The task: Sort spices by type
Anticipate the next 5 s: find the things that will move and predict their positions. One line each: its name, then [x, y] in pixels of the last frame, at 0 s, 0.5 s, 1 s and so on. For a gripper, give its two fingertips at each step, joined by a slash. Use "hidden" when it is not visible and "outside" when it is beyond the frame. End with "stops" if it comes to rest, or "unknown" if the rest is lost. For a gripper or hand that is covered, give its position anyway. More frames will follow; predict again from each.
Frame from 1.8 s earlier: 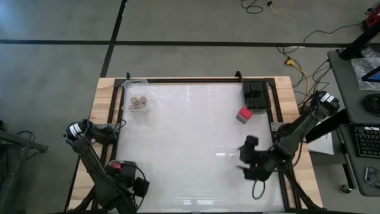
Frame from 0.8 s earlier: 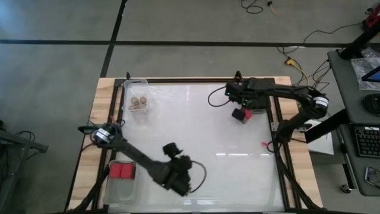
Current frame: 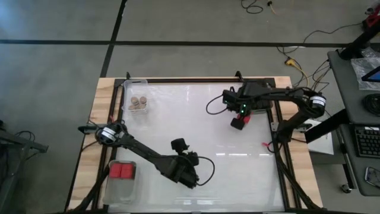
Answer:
red-lidded spice jar: [244, 115] [243, 117] [236, 121] [229, 125] [219, 130] [200, 137] [195, 137] [195, 137] [195, 137] [195, 138] [192, 141]
robot's left gripper: [189, 146]/[192, 155] [187, 147]/[190, 156] [174, 137]/[178, 145] [206, 143]/[208, 153] [195, 136]/[198, 145] [176, 128]/[179, 136] [181, 128]/[184, 138] [192, 129]/[193, 141] [199, 129]/[199, 141] [198, 130]/[198, 142] [197, 134]/[197, 141]
robot's right gripper: [239, 124]/[244, 114] [241, 127]/[244, 116] [238, 129]/[241, 117] [239, 128]/[240, 121] [217, 134]/[218, 126] [198, 141]/[198, 132] [191, 140]/[193, 128] [208, 143]/[213, 128] [222, 139]/[231, 127] [225, 140]/[234, 129] [225, 141]/[233, 128]

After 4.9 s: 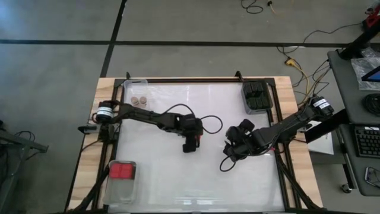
red-lidded spice jar: [194, 139] [178, 155] [149, 170] [129, 181] [123, 183] stops
robot's left gripper: [197, 133]/[197, 140] [185, 149]/[183, 157] [152, 166]/[155, 175] [128, 183]/[132, 191] [120, 181]/[126, 186] [116, 183]/[124, 186] [117, 182]/[125, 185] [119, 182]/[127, 185] [120, 183]/[130, 186] [118, 181]/[129, 184] [118, 180]/[128, 184]
robot's right gripper: [226, 141]/[234, 128] [223, 142]/[230, 128] [216, 145]/[222, 131] [216, 159]/[222, 145] [215, 173]/[221, 158] [213, 178]/[218, 163] [213, 181]/[217, 166] stops

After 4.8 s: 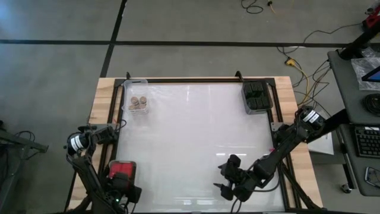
robot's left gripper: [118, 180]/[128, 184] [121, 179]/[131, 185] [140, 174]/[146, 185] [152, 168]/[157, 180] [160, 148]/[168, 157] [162, 122]/[171, 129] [179, 113]/[186, 120] [193, 114]/[197, 124] [164, 111]/[168, 121] [161, 117]/[163, 127] [150, 112]/[152, 123]
robot's right gripper: [214, 184]/[218, 168] [214, 184]/[218, 168] [212, 187]/[214, 171] [207, 182]/[209, 165] [200, 175]/[201, 158] [196, 158]/[198, 142] [207, 141]/[211, 125] [209, 130]/[214, 116] [214, 131]/[217, 116] [211, 123]/[216, 109] [219, 125]/[219, 122]

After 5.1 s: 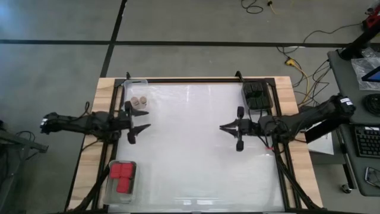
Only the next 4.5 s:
robot's left gripper: [149, 114]/[151, 124] [148, 120]/[148, 130] [150, 127]/[147, 137] [152, 128]/[149, 139] stops
robot's right gripper: [219, 127]/[219, 126] [233, 128]/[233, 128] [234, 136]/[234, 136] [235, 141]/[235, 141] [234, 144]/[234, 143] [238, 145]/[238, 144] [240, 136]/[240, 135] stops

